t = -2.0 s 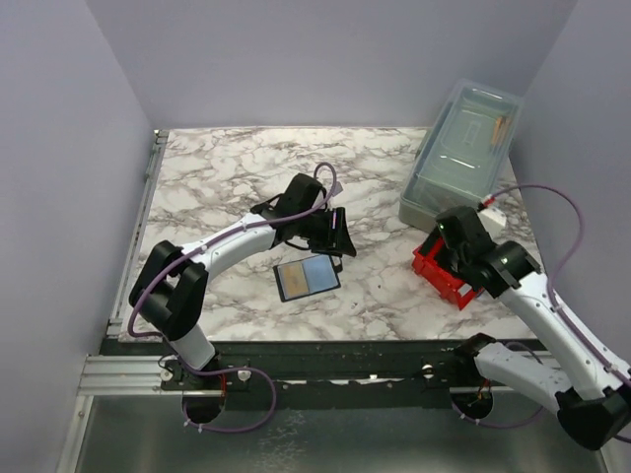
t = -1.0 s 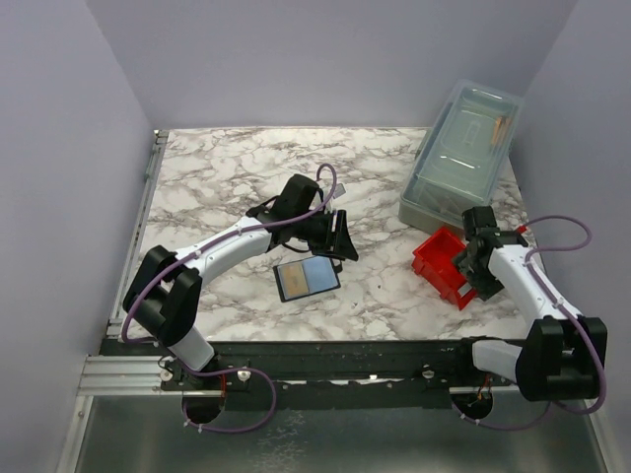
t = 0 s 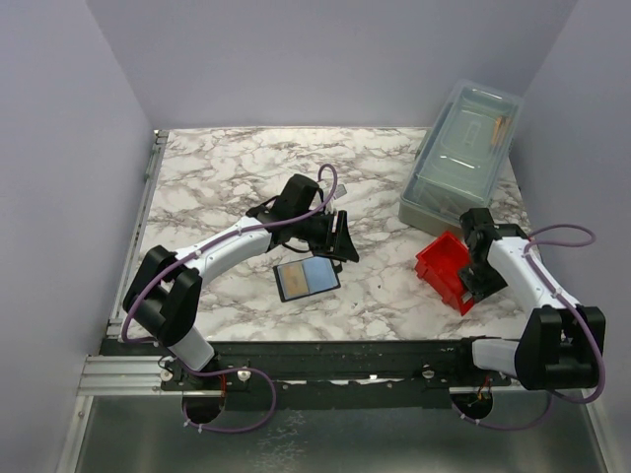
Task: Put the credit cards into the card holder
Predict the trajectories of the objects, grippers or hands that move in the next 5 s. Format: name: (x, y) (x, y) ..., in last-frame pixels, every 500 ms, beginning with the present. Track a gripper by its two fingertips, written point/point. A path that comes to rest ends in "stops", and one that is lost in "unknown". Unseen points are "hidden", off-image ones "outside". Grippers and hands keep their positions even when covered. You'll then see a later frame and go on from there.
black credit card: hidden hidden hidden hidden (455, 239) (391, 239) (333, 253) (317, 263) (315, 270) (315, 274) (311, 273)
robot's left gripper: (348, 259)/(359, 259) (348, 259)/(359, 259) (348, 258)/(359, 259) (347, 258)/(358, 258) (323, 252)/(336, 251) (284, 259)/(297, 252) (269, 280)/(285, 271) (269, 282)/(284, 272) (273, 281)/(284, 273) stops
robot's right gripper: (470, 291)/(478, 302) (474, 292)/(475, 294) (475, 285)/(475, 285) (480, 266)/(480, 266) (469, 244)/(469, 244) (403, 232)/(403, 232) (332, 249)/(332, 249) (321, 260)/(321, 260) (320, 267)/(320, 267) stops

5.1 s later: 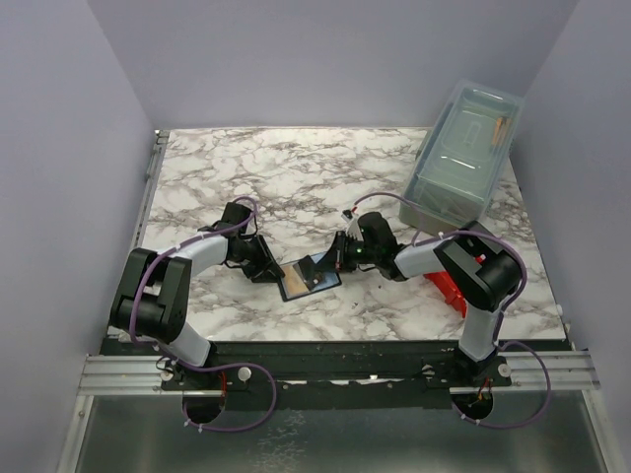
black credit card: (310, 272) (310, 272) (306, 274) (301, 277) (299, 277) (297, 279) (298, 281) (300, 282) stops
robot's left gripper: (276, 280)/(283, 274) (277, 280)/(284, 274) (274, 282)/(281, 276) (277, 281)/(280, 278) (277, 281)/(280, 279) (277, 281)/(280, 278) (271, 282)/(279, 275) (276, 286)/(289, 272) (284, 286)/(295, 271) (286, 286)/(297, 271) (294, 268)/(303, 254)
robot's right gripper: (315, 268)/(315, 268) (313, 270)/(313, 270) (308, 269)/(311, 270) (300, 275)/(304, 275) (300, 277)/(307, 277) (298, 280)/(305, 279) (301, 281)/(306, 280) (307, 281)/(316, 281) (312, 281)/(323, 281) (322, 275)/(330, 275) (321, 276)/(328, 276)

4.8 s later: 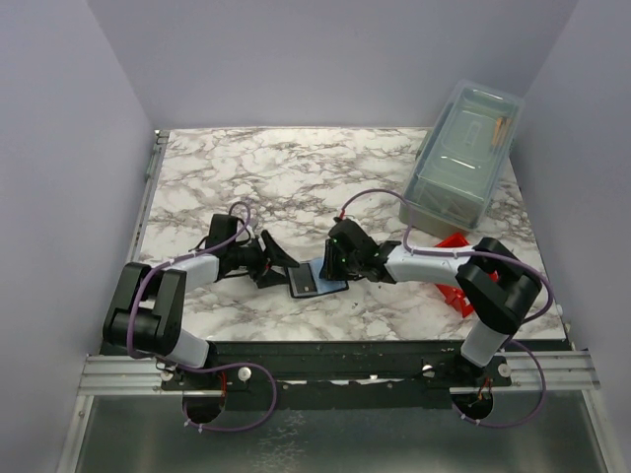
black folding card holder: (317, 277) (316, 277) (315, 277) (315, 277) (314, 276) (324, 274) stops
robot's left gripper: (289, 278)/(299, 264) (307, 260)/(316, 248) (285, 272)/(302, 257) (280, 279)/(297, 264) (290, 276)/(305, 261) (318, 270)/(333, 256) (325, 271)/(337, 259) (326, 271)/(332, 266) (326, 271)/(332, 266) (323, 272)/(332, 265) (318, 271)/(323, 269)
robot's right gripper: (321, 276)/(328, 276) (327, 276)/(336, 276) (331, 276)/(341, 276) (334, 277)/(341, 277) (333, 277)/(339, 277) (330, 276)/(337, 276) (343, 274)/(353, 275) (347, 266)/(352, 267) (347, 263)/(350, 263) (350, 263)/(350, 263) (344, 265)/(344, 265)

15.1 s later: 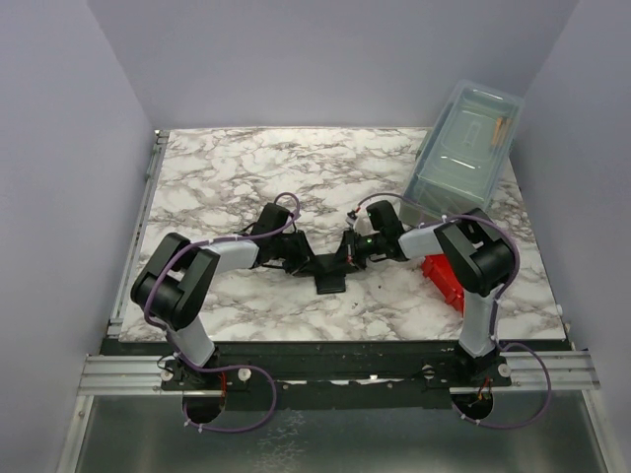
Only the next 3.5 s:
black folding card holder: (329, 274) (331, 272) (331, 271) (337, 263) (282, 204) (243, 176) (238, 172) (238, 172)
robot's left gripper: (321, 272)/(324, 270) (304, 264)/(314, 258) (308, 275)/(325, 265) (323, 262)/(325, 261) (276, 205)/(276, 205) (218, 184)/(225, 167) (265, 134)/(289, 121) (264, 105)/(294, 124)
robot's right gripper: (328, 274)/(328, 274) (327, 264)/(328, 264) (342, 237)/(358, 240) (366, 249)/(384, 251) (384, 246)/(404, 249) (403, 231)/(429, 235) (453, 185)/(490, 188) (471, 170)/(508, 168)

